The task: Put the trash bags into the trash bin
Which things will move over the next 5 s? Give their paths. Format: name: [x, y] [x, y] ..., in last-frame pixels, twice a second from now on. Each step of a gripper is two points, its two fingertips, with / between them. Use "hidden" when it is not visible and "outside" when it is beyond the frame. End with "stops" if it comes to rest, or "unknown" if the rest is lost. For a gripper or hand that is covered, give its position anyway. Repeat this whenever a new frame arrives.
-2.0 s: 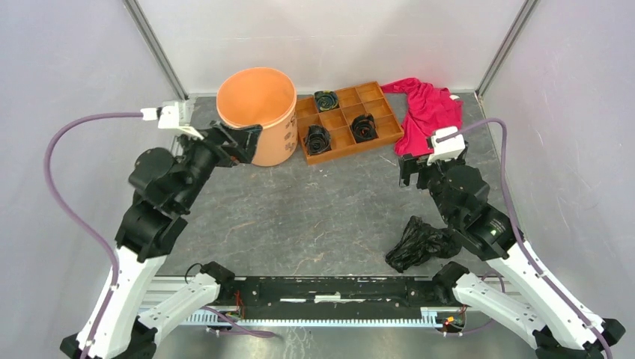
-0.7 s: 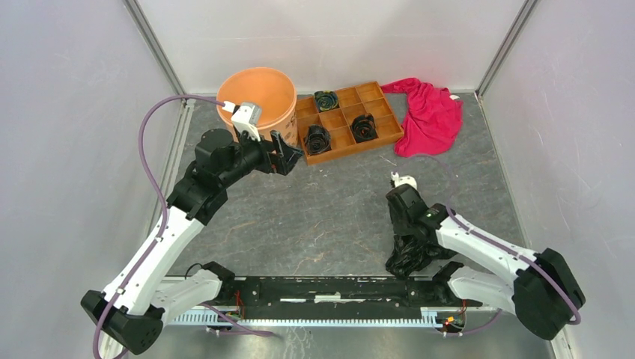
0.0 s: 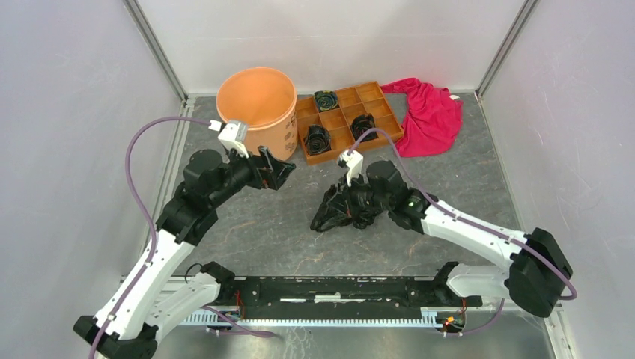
black trash bag: [345, 207] [340, 220] [339, 214] [338, 215] [337, 207] [337, 164] [339, 180] [341, 207] [341, 208] [330, 201] [321, 170]
robot's left gripper: [271, 159]/[294, 164] [284, 197]/[303, 193] [306, 194]/[327, 191] [295, 193]/[314, 190] [305, 183]/[305, 183] [308, 134]/[308, 134] [296, 211]/[296, 211] [296, 218]/[296, 218] [297, 228]/[297, 228] [290, 237]/[303, 231] [264, 183]/[285, 182]
robot's right gripper: [328, 203]/[328, 203] [326, 240]/[339, 219] [358, 214]/[379, 201] [372, 224]/[386, 218] [374, 217]/[391, 209] [364, 183]/[387, 173] [398, 204]/[423, 198] [364, 183]/[389, 170] [311, 207]/[323, 194] [318, 166]/[318, 166] [330, 153]/[330, 153]

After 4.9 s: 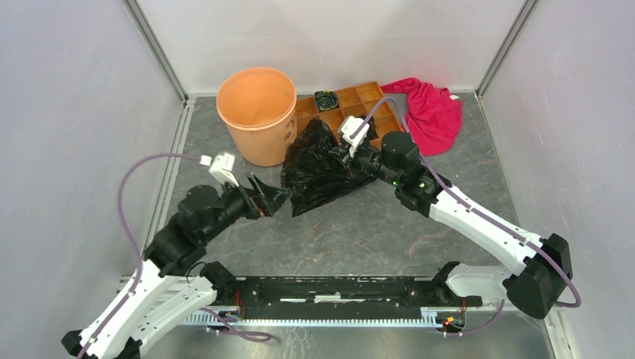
black trash bag: [322, 167] [314, 192] [314, 200] [298, 195] [255, 176] [287, 201] [299, 208] [309, 202] [317, 198] [337, 125] [353, 119]
robot's left gripper: [272, 192]/[291, 190] [271, 166]/[296, 167] [288, 183]/[310, 185] [278, 163]/[278, 163] [255, 151]/[255, 151] [312, 183]/[312, 183] [312, 168]/[312, 168] [314, 162]/[314, 162] [300, 170]/[300, 170] [324, 105]/[324, 105] [301, 171]/[301, 171]
robot's right gripper: [330, 150]/[330, 150] [333, 160]/[333, 160] [335, 165]/[335, 165] [327, 164]/[327, 164] [307, 141]/[313, 133] [353, 193]/[378, 182] [332, 217]/[349, 216] [323, 224]/[336, 224] [340, 210]/[340, 210] [361, 110]/[361, 110] [381, 165]/[381, 165]

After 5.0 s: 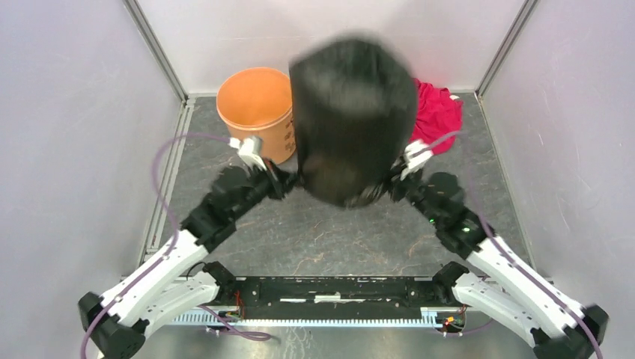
black trash bag: [353, 119] [344, 187] [338, 189] [337, 197] [337, 190] [342, 176] [334, 167] [360, 166] [382, 181] [400, 190] [394, 194]
orange trash bin: [257, 116] [257, 116] [257, 116] [257, 116] [257, 116] [257, 116] [257, 116] [257, 116] [256, 116] [246, 121] [256, 143]
robot's left gripper: [301, 174]/[301, 174] [293, 172]/[293, 172] [305, 163]/[305, 163] [349, 144]/[349, 144] [349, 135]/[349, 135] [350, 133]/[350, 133] [349, 133]/[353, 133] [286, 113]/[316, 113] [270, 106]/[298, 106] [281, 122]/[286, 122] [284, 146]/[284, 146]
robot's right gripper: [380, 169]/[380, 169] [391, 168]/[391, 168] [379, 178]/[379, 178] [357, 166]/[358, 165] [347, 154]/[352, 150] [331, 156]/[345, 146] [337, 150]/[339, 149] [378, 148]/[378, 148] [391, 166]/[391, 166] [408, 162]/[408, 162] [404, 153]/[404, 153]

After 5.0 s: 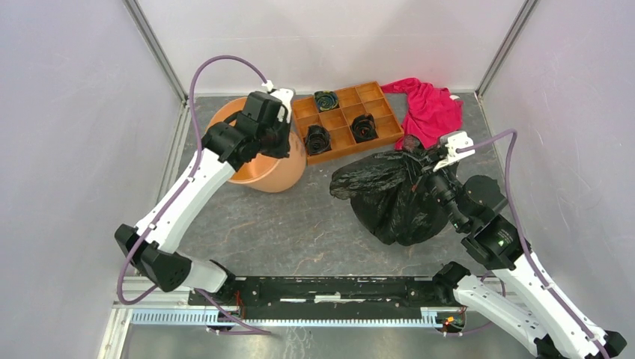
black trash bag: [394, 194] [408, 167] [438, 157] [460, 151] [384, 130] [330, 130] [342, 140] [358, 144] [350, 144] [345, 146] [339, 148]
orange trash bin: [257, 145] [302, 161] [330, 171] [338, 175] stops
robot's left gripper: [288, 148]/[288, 148] [343, 186]/[343, 186] [357, 191]/[357, 191] [348, 175]/[368, 192] [272, 148]/[297, 167] [253, 143]/[281, 156] [281, 139]/[314, 148] [323, 151]/[345, 158] [300, 146]/[326, 157] [342, 170]/[358, 186] [329, 167]/[344, 172]
robot's right gripper: [404, 151]/[404, 151] [441, 131]/[441, 131] [460, 122]/[460, 122] [453, 101]/[453, 101] [346, 90]/[346, 90] [392, 82]/[392, 82] [408, 117]/[408, 117] [388, 116]/[388, 116] [369, 113]/[369, 113] [364, 112]/[364, 112] [344, 122]/[344, 122]

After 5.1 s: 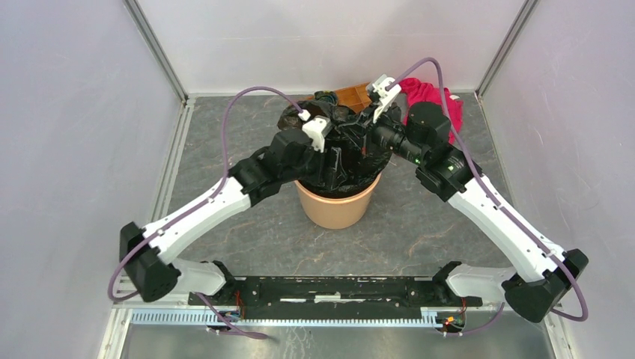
black trash bag: [336, 149] [328, 151] [323, 161] [321, 164] [327, 169] [331, 168] [332, 167] [332, 167] [332, 168] [330, 169] [328, 164]
robot's left gripper: [324, 167]/[345, 176] [279, 146]/[306, 157] [272, 142]/[303, 144] [262, 111]/[294, 111] [311, 146]/[334, 149] [307, 132]/[329, 139] [316, 141]/[337, 161] [316, 143]/[332, 156] [326, 143]/[326, 143] [328, 150]/[328, 150] [308, 137]/[308, 137]
robot's right gripper: [340, 125]/[340, 125] [326, 147]/[326, 147] [316, 166]/[316, 166] [326, 177]/[326, 177] [338, 157]/[338, 157] [344, 150]/[344, 150] [339, 140]/[339, 140] [337, 143]/[337, 143] [338, 146]/[344, 141] [338, 151]/[352, 148] [342, 151]/[342, 151]

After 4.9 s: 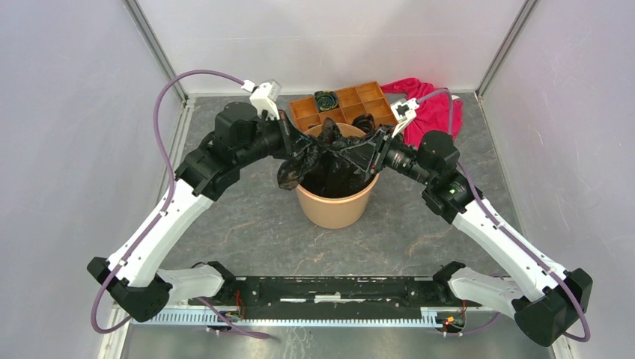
black trash bag: [328, 165] [327, 164] [328, 167] [328, 168] [327, 169] [325, 165] [329, 159] [338, 167] [337, 166] [338, 168] [342, 173]
robot's left gripper: [312, 140]/[312, 140] [309, 138]/[309, 138] [312, 147]/[312, 147] [304, 135]/[326, 138] [319, 137]/[334, 137] [325, 138]/[325, 138] [290, 107]/[290, 107] [277, 135]/[302, 140] [300, 152]/[321, 156] [279, 145]/[279, 145] [277, 164]/[277, 164]
robot's right gripper: [342, 150]/[345, 149] [337, 158]/[345, 151] [334, 145]/[334, 145] [331, 147]/[331, 147] [329, 153]/[329, 153] [332, 156]/[332, 156] [365, 168]/[365, 168] [364, 167]/[364, 167] [361, 165]/[361, 165] [373, 188]/[373, 188] [374, 207]/[374, 207]

